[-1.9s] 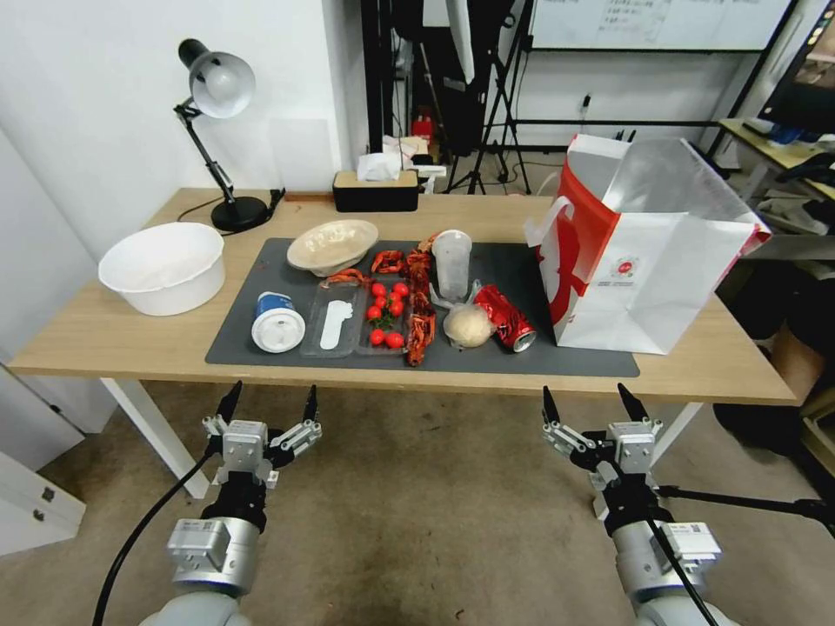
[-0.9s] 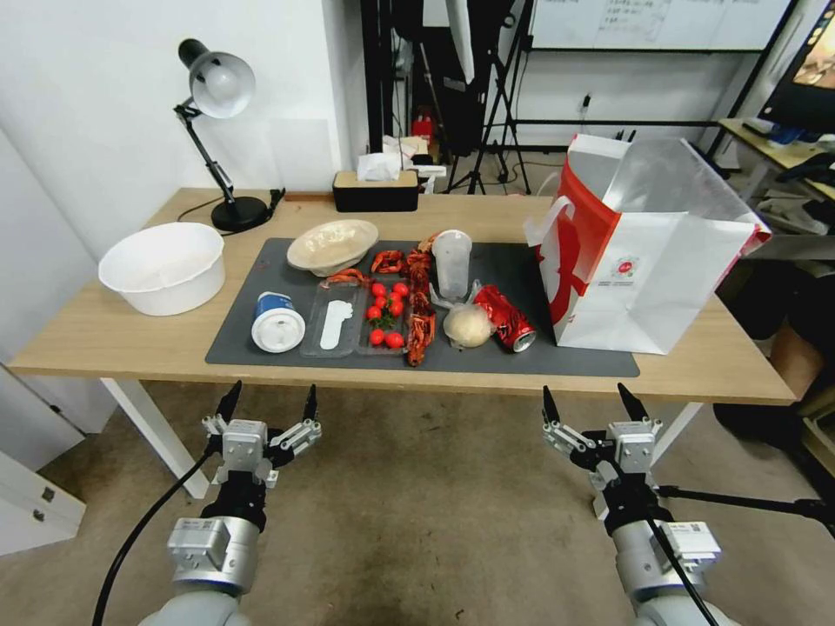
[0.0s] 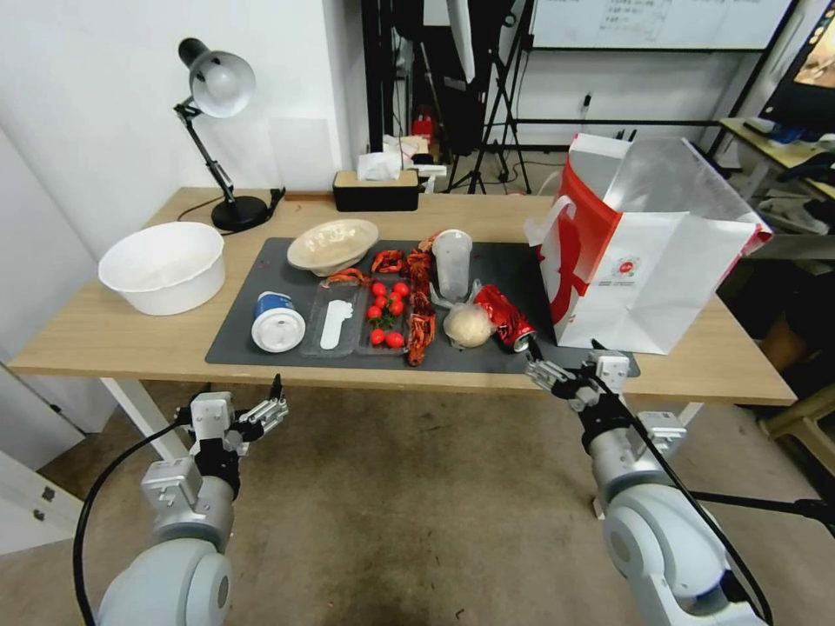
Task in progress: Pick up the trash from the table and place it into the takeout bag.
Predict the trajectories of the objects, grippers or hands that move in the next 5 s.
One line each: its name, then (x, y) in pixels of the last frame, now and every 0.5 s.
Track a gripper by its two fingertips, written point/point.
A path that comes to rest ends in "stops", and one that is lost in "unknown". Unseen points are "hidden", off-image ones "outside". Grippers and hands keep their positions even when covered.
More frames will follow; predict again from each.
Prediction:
crushed red soda can: (505, 318) (505, 318) (505, 318) (505, 316) (519, 288) (586, 182) (652, 117) hidden hidden hidden hidden
robot's left gripper: (211, 384)/(278, 375) (224, 382)/(290, 376) (220, 383)/(286, 377) (221, 385)/(287, 379) (223, 386)/(289, 380) (228, 386)/(293, 381) (226, 387)/(293, 382) (224, 388)/(291, 382) (225, 387)/(291, 382) (223, 380)/(290, 376) (227, 377)/(293, 374)
robot's right gripper: (595, 339)/(533, 335) (571, 328)/(516, 325) (539, 330)/(490, 327) (531, 333)/(497, 330) (535, 314)/(509, 311) (565, 211)/(537, 210) (690, 150)/(658, 137) (701, 187)/(652, 168) (667, 150)/(608, 130) (604, 251)/(532, 267) (603, 367)/(534, 375)

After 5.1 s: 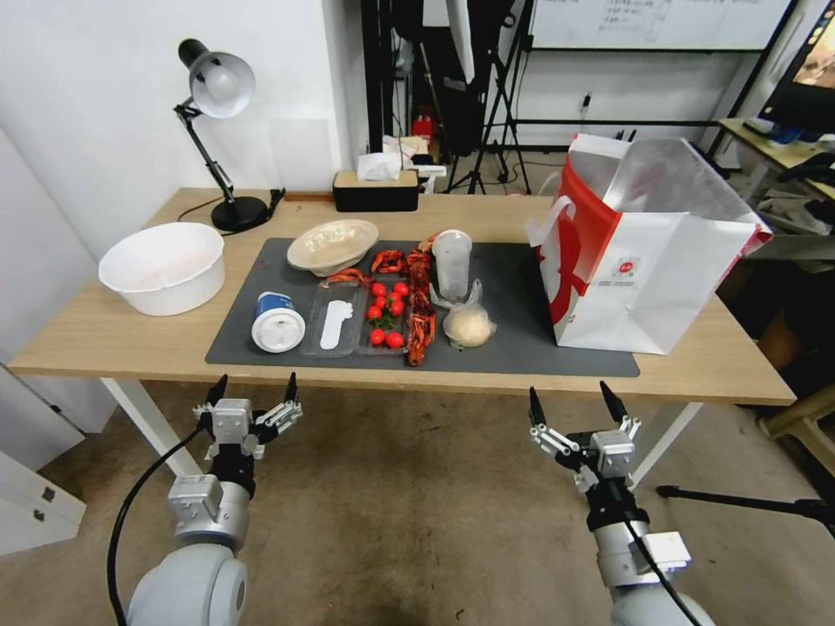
bun in clear plastic bag: (467, 322) (467, 322) (467, 322) (467, 322) (467, 322) (468, 320) (470, 299) (521, 246) (626, 181) (664, 163) hidden
robot's right gripper: (602, 379)/(534, 385) (597, 397)/(531, 400) (570, 354)/(509, 354) (517, 324)/(465, 319) (496, 323)/(451, 317) (483, 325)/(462, 323) (476, 321)/(472, 321) (524, 211)/(520, 210) (676, 139)/(671, 138) (690, 168)/(667, 159) (715, 166)/(653, 143)

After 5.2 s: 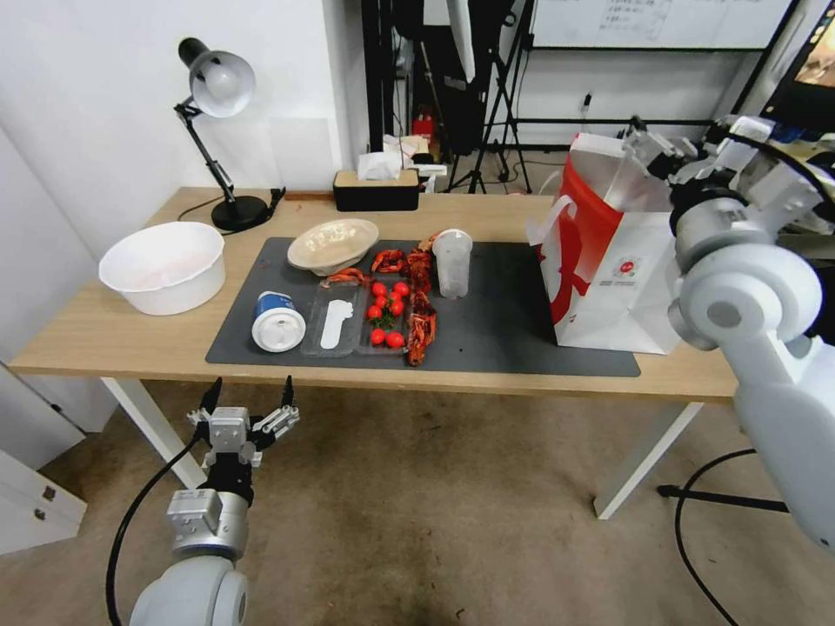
translucent plastic cup: (453, 263) (453, 263) (453, 263) (453, 263) (453, 263) (453, 263) (453, 263) (453, 263) (453, 263) (452, 250) (485, 179)
robot's right gripper: (706, 137)/(642, 110) (636, 159)/(563, 165) (592, 272)/(517, 295) (601, 382)/(532, 387) (599, 387)/(532, 389) (579, 325)/(516, 321) (524, 288)/(470, 282) (488, 277)/(439, 271) (473, 284)/(440, 281) (468, 283)/(442, 280) (477, 217)/(446, 214)

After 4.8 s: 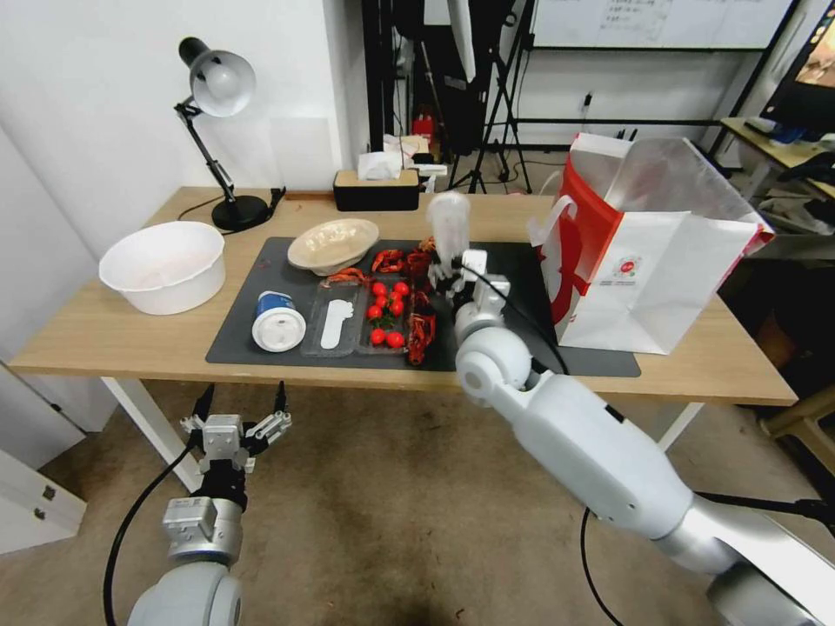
translucent plastic cup: (450, 230) (536, 104) (686, 119) hidden hidden hidden hidden hidden hidden hidden hidden
robot's left gripper: (215, 385)/(282, 382) (219, 385)/(286, 383) (224, 385)/(291, 383) (223, 385)/(290, 383) (221, 383)/(289, 382) (221, 384)/(288, 383) (220, 383)/(287, 382) (221, 384)/(288, 383) (226, 374)/(292, 373) (240, 340)/(301, 335) (253, 320)/(310, 315)
robot's right gripper: (466, 249)/(438, 246) (535, 158)/(500, 153) (677, 135)/(635, 126) (720, 166)/(649, 144) (652, 125)/(584, 116) (601, 238)/(524, 258) (613, 347)/(539, 353) (616, 379)/(544, 380) (616, 395)/(547, 394) (611, 383)/(542, 383) (610, 382)/(541, 382)

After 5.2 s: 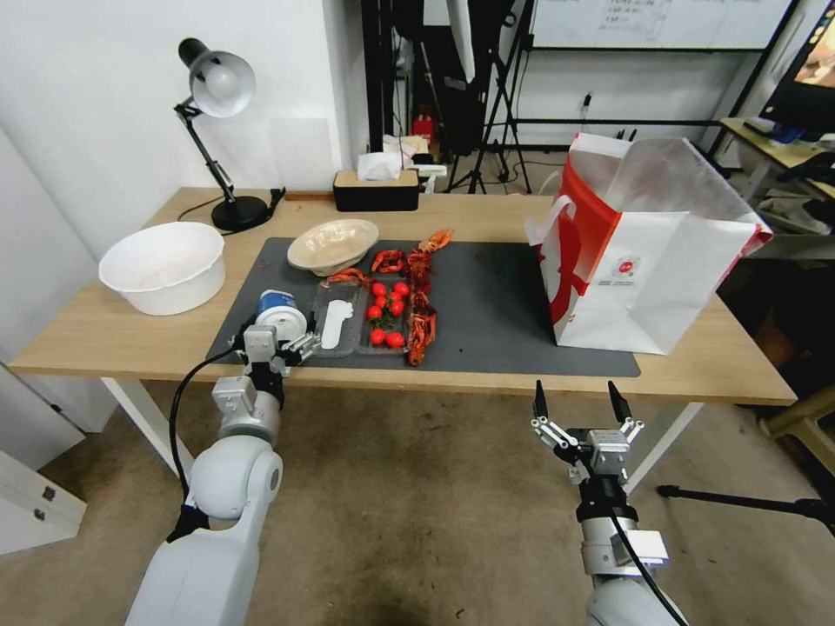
blue paper cup with white lid: (279, 318) (279, 318) (284, 306) (297, 275) (335, 239) (475, 185) (615, 130) (654, 140) hidden hidden hidden
robot's left gripper: (256, 316)/(313, 312) (249, 317)/(306, 316) (251, 319)/(307, 318) (257, 317)/(296, 317) (306, 232)/(344, 242) (456, 145)/(493, 163) (598, 113)/(640, 134) (641, 142)/(681, 162) (629, 140)/(689, 171) (554, 106)/(615, 125) (417, 141)/(468, 154)
robot's right gripper: (610, 382)/(541, 381) (608, 382)/(538, 382) (606, 383)/(536, 382) (606, 383)/(536, 383) (611, 382)/(540, 380) (615, 373)/(543, 372) (616, 370)/(545, 370) stops

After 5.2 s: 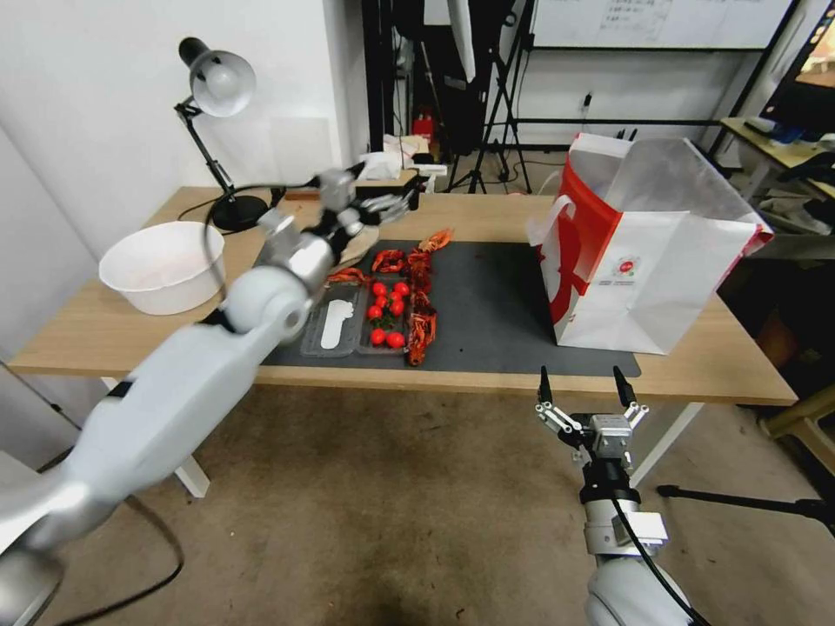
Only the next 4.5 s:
robot's left gripper: (365, 164)/(416, 178) (285, 208)/(341, 222) (231, 284)/(291, 287) (191, 357)/(255, 355) (203, 369)/(266, 368) (243, 314)/(302, 326) (263, 266)/(312, 294) (287, 251)/(330, 284) (304, 242)/(342, 276) (309, 239)/(340, 268)

